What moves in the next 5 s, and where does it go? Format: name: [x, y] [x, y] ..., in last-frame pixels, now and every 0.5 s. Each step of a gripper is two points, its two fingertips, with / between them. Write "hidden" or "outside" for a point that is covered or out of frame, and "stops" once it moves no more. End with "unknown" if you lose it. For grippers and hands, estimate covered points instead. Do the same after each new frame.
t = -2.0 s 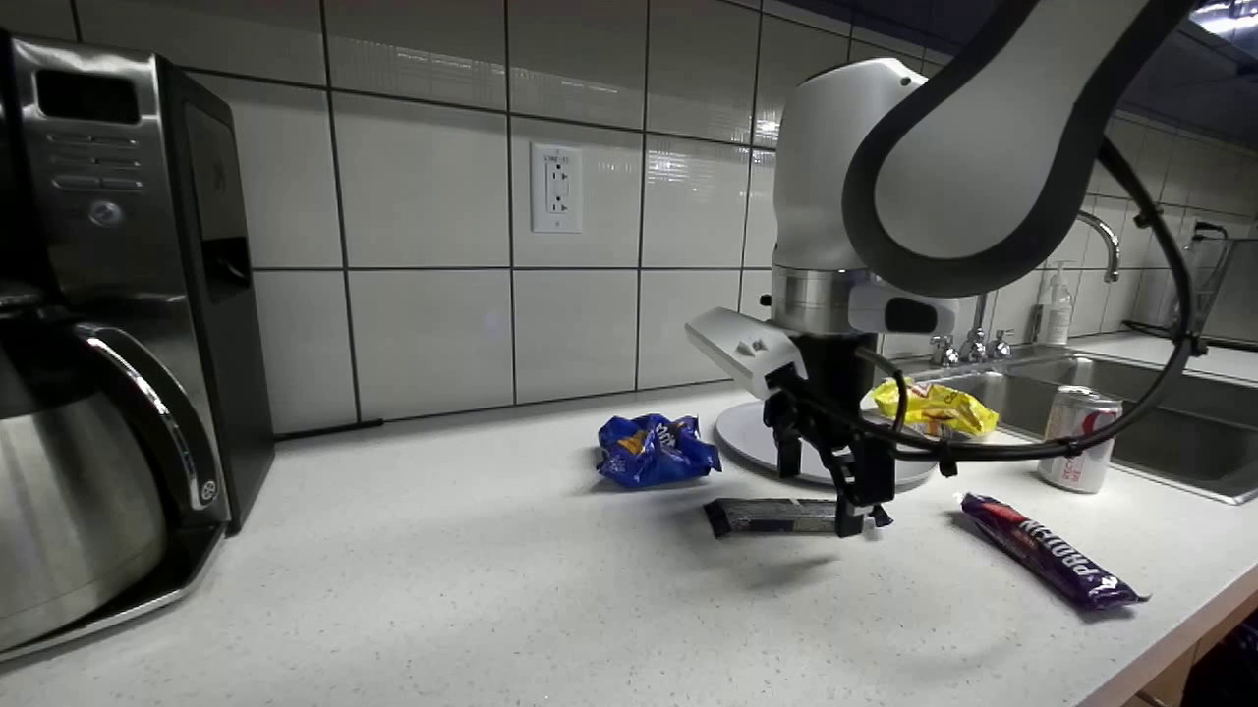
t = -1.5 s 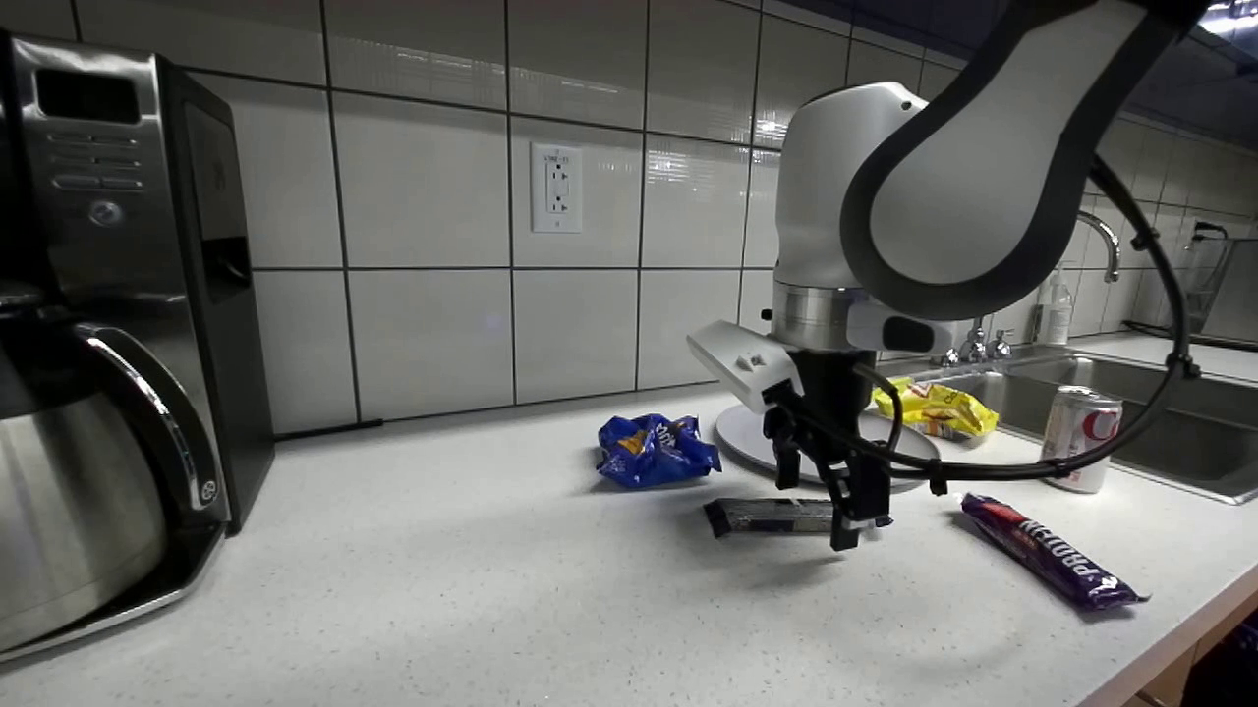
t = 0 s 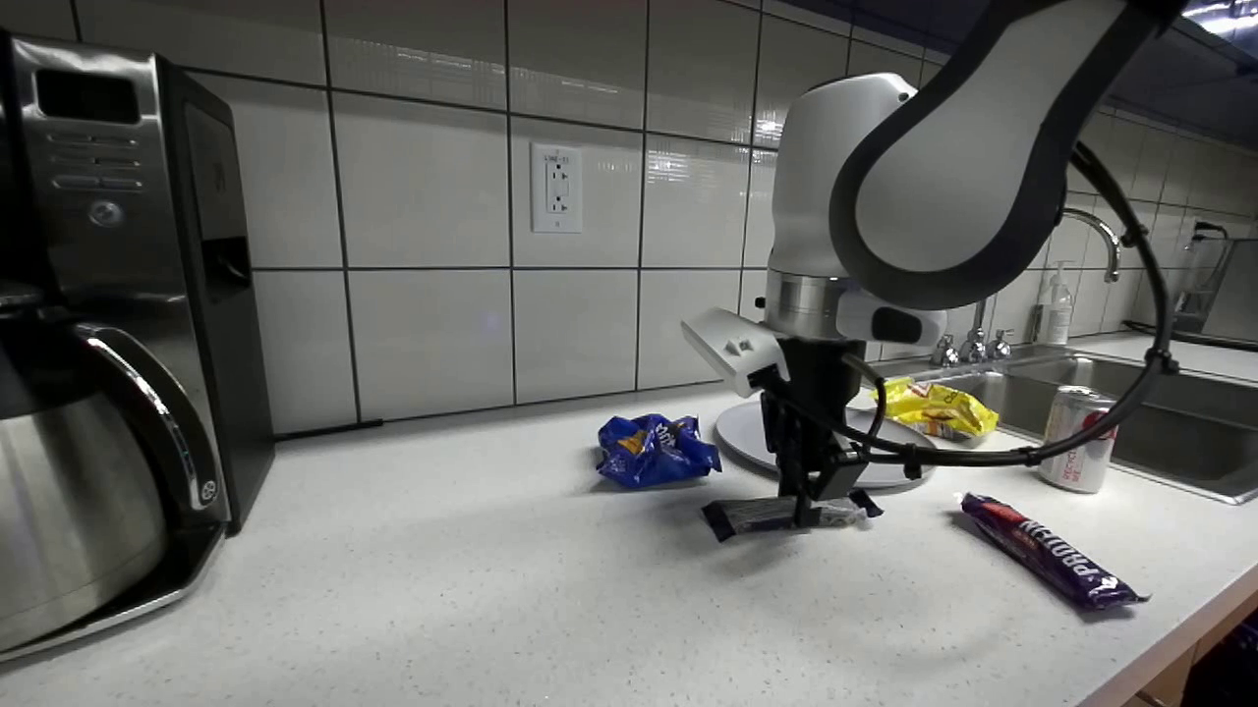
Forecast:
silver and black snack bar: [792, 515] [784, 500] [784, 460] [799, 431] [812, 412] [810, 411] [793, 414] [780, 426] stops
gripper: [805, 523]/[788, 505] [798, 509]/[781, 492] [796, 470]/[781, 455] [818, 435]/[803, 423] [836, 416]/[816, 406] [834, 413]/[813, 405] [811, 415]/[791, 407] [795, 423]/[777, 416] [801, 412]/[756, 393] [826, 398]/[760, 377] [876, 405]/[794, 389]

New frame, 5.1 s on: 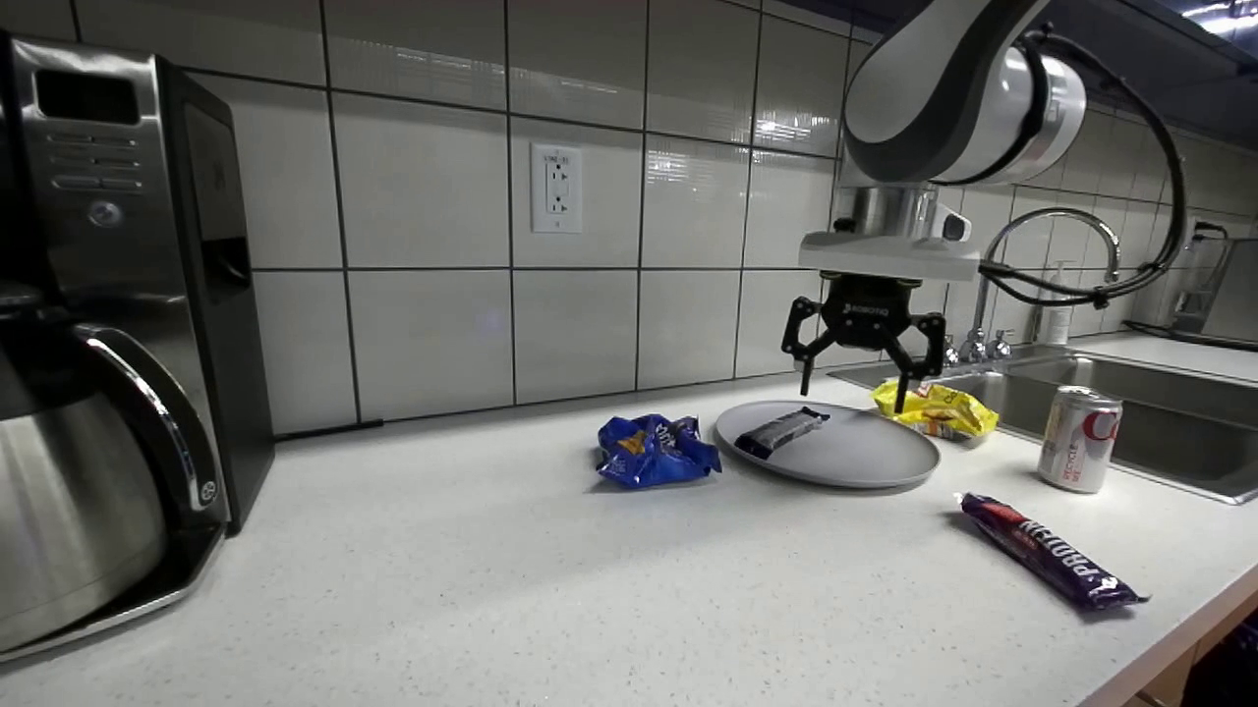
gripper: [892, 409]/[807, 395] [949, 424]/[854, 412] [951, 425]/[856, 413] [951, 425]/[856, 413] [949, 433]/[854, 420] [974, 434]/[879, 425] [1022, 445]/[925, 438] [1071, 475]/[970, 469] [1110, 514]/[1004, 511] [1118, 539]/[1011, 537] [1124, 550]/[1016, 549]

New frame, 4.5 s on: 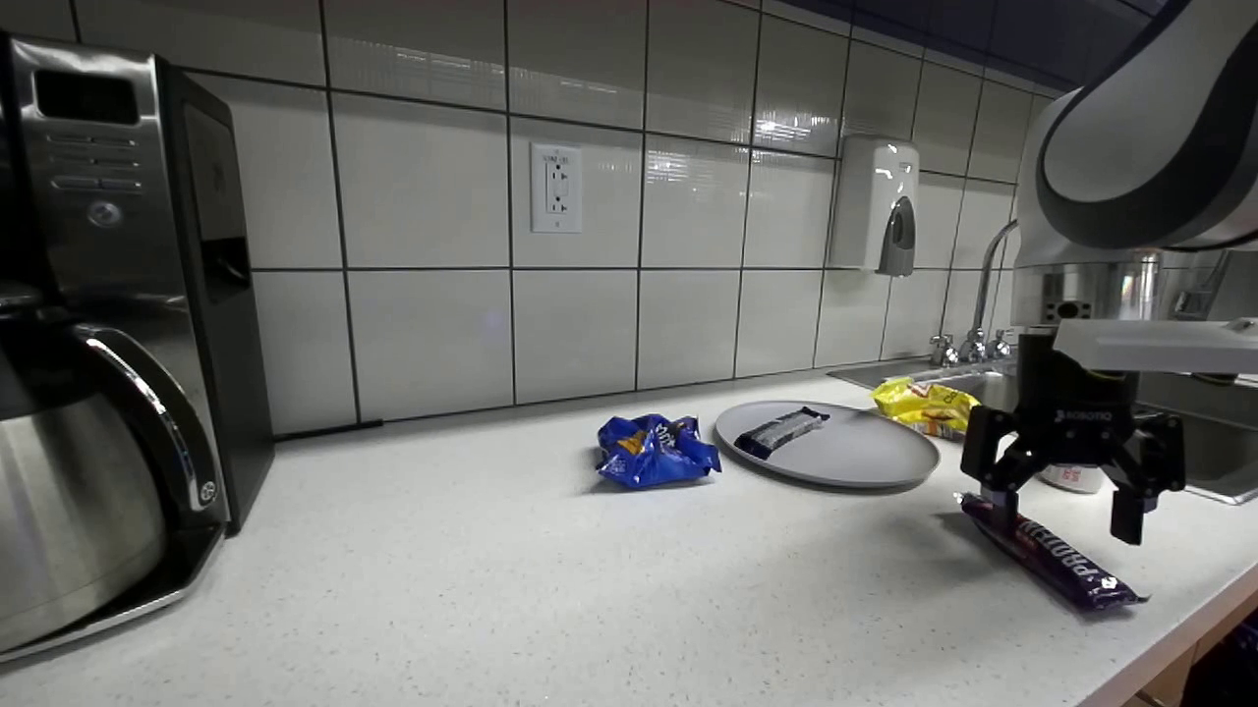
purple protein bar: [1048, 552] [1049, 554] [1051, 556] [1056, 547] [1026, 508] [981, 450] [943, 413] [904, 420] [866, 434] [865, 456] [865, 456]
gripper: [1118, 538]/[1011, 536] [1123, 549]/[1016, 549] [1096, 550]/[1023, 549] [1057, 544]/[1040, 544] [1027, 504]/[1011, 503] [985, 447]/[968, 445] [945, 420]/[930, 417] [908, 423]/[894, 419] [874, 439]/[860, 436] [884, 436]/[831, 421] [898, 407]/[815, 388]

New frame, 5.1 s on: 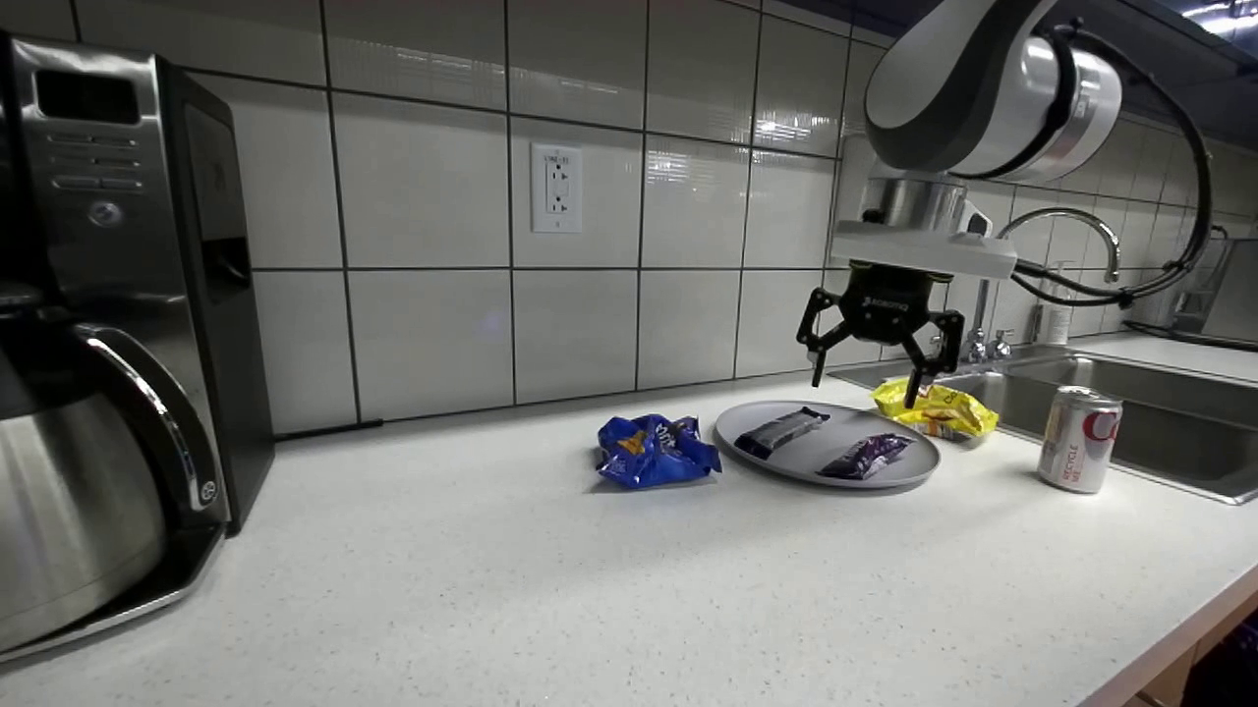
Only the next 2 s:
gripper: [904, 405]/[819, 387] [926, 400]/[835, 388] [956, 402]/[859, 392] [974, 400]/[873, 390] [974, 400]/[873, 391]

